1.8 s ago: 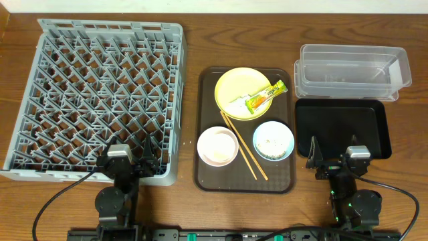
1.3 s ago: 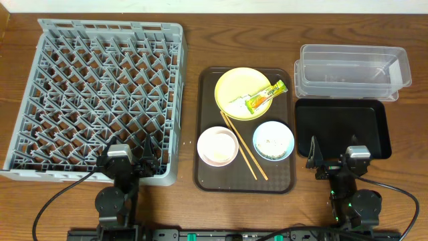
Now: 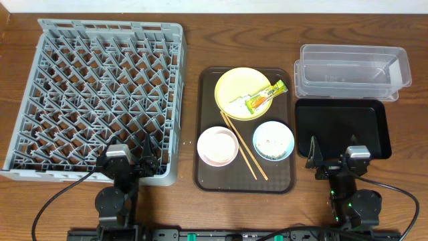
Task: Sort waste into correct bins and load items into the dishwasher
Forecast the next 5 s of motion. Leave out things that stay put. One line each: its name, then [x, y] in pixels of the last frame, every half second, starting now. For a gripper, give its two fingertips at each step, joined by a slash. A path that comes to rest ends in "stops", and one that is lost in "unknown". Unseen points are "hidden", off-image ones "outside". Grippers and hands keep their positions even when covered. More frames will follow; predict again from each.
yellow-green snack wrapper: [266, 96] [266, 96] [266, 96] [266, 96] [266, 96] [267, 97] [269, 98] [274, 89] [327, 57] [343, 66] [335, 78]
robot's left gripper: [115, 138]/[147, 137] [118, 148]/[148, 144] stops
robot's right gripper: [314, 138]/[350, 137] [315, 138]/[349, 139] [307, 105]/[342, 108] [274, 89]/[302, 87] [254, 90]/[279, 93] [252, 94]/[272, 101] [254, 97]/[265, 102] [263, 91]/[263, 91] [334, 66]/[334, 66] [339, 52]/[353, 65] [260, 78]/[273, 71]

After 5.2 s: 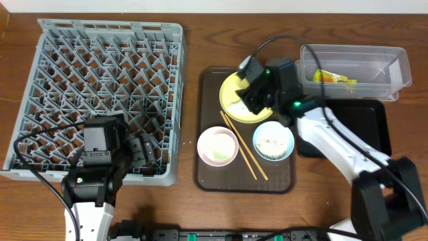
crumpled white napkin: [241, 105] [241, 105] [240, 103] [249, 80] [310, 51] hidden [346, 70] stops
light blue bowl: [274, 141] [274, 141] [274, 141] [274, 141] [274, 141] [274, 141] [274, 141] [274, 141] [277, 136] [295, 117] [306, 117]
rice food scraps: [272, 145] [272, 145] [272, 145] [272, 145] [272, 145] [272, 145] [272, 145] [272, 145] [276, 140] [295, 121] [310, 122]
robot's right gripper: [238, 92]/[250, 80] [233, 111]/[247, 96] [241, 112]/[251, 102] [253, 92]/[253, 92] [337, 60]/[338, 60] [320, 66]/[340, 68] [258, 126]/[277, 120] [249, 147]/[256, 145] [256, 144]/[256, 144] [280, 113]/[280, 113] [300, 111]/[300, 111]

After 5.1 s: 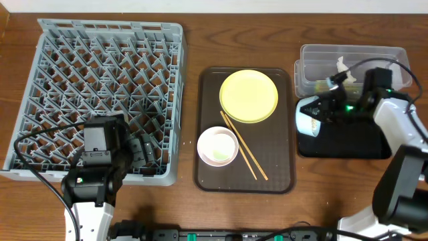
light blue bowl: [308, 116] [324, 104] [355, 107] [356, 107] [348, 107] [342, 109] [332, 106] [297, 92] [258, 96] [254, 101] [254, 101]
rice food scraps: [314, 123] [328, 124] [343, 128] stops
robot's right gripper: [303, 109]/[303, 109] [326, 96]/[326, 96] [364, 95]/[364, 95] [358, 103]/[358, 103] [345, 96]/[345, 96] [359, 94]/[359, 94] [331, 103]/[331, 103] [278, 97]/[278, 97] [238, 109]/[238, 109] [237, 109]/[245, 104] [231, 129]/[239, 124]

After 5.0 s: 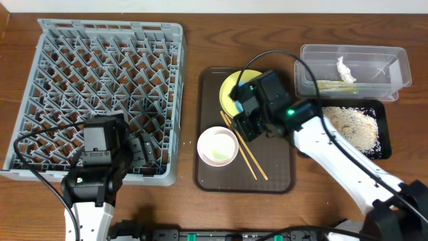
white cup: [219, 147] [219, 147] [232, 98] [223, 93] [220, 94] [216, 92] [211, 89] [178, 102] [143, 115] [113, 128] [117, 137]
robot's left gripper: [117, 146]/[148, 140] [117, 146]/[148, 140] [146, 124]/[173, 124] [185, 95]/[200, 102] [218, 87]/[227, 101] [222, 90]/[229, 101] [214, 85]/[222, 98] [160, 87]/[175, 86] [107, 127]/[127, 115] [99, 138]/[120, 125] [99, 144]/[125, 128]
robot's right gripper: [232, 127]/[240, 122] [229, 142]/[229, 142] [245, 95]/[245, 95] [233, 88]/[233, 88] [230, 89]/[230, 89] [229, 89]/[229, 89] [231, 89]/[233, 86] [255, 95]/[264, 95] [274, 104]/[285, 103] [279, 103]/[290, 102] [279, 104]/[290, 103]

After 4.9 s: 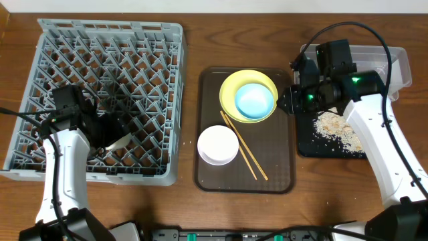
pale pink bowl: [218, 145] [218, 145] [218, 145] [218, 145] [218, 145] [218, 141] [221, 143] hidden hidden [217, 117] hidden
robot's left gripper: [100, 143]/[124, 128] [94, 133]/[124, 117] [179, 116]/[212, 122] [219, 145]/[245, 159] [229, 157]/[232, 158] [235, 146]/[236, 147] [225, 119]/[228, 120] [238, 146]/[249, 153] [231, 151]/[237, 157] [238, 142]/[239, 143] [190, 94]/[192, 94]
robot's right gripper: [279, 104]/[290, 103] [288, 105]/[302, 105] [313, 104]/[331, 106] stops

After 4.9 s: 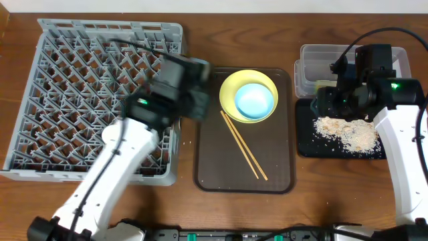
light blue bowl: [254, 101] [254, 101] [254, 101] [254, 101] [254, 101] [254, 101] [254, 101] [254, 101] [254, 101] [247, 97] [241, 95]
pale pink bowl: hidden [141, 84] [130, 80] [123, 79] [117, 84] [114, 90] stops
robot's left gripper: [201, 98]/[202, 99] [148, 76]/[148, 76] [131, 72]/[131, 71] [120, 74]/[120, 74] [109, 94]/[111, 84] [96, 87]/[103, 77] [163, 81]/[190, 83] [236, 90]/[259, 106] [250, 107]/[268, 125] [238, 103]/[249, 115] [237, 102]/[249, 114]
robot's right gripper: [313, 106]/[330, 108] [313, 106]/[330, 108] [313, 107]/[330, 109] [313, 107]/[330, 109] [313, 107]/[330, 109] [313, 107]/[330, 109] [325, 110]/[345, 114] [328, 112]/[349, 116] stops

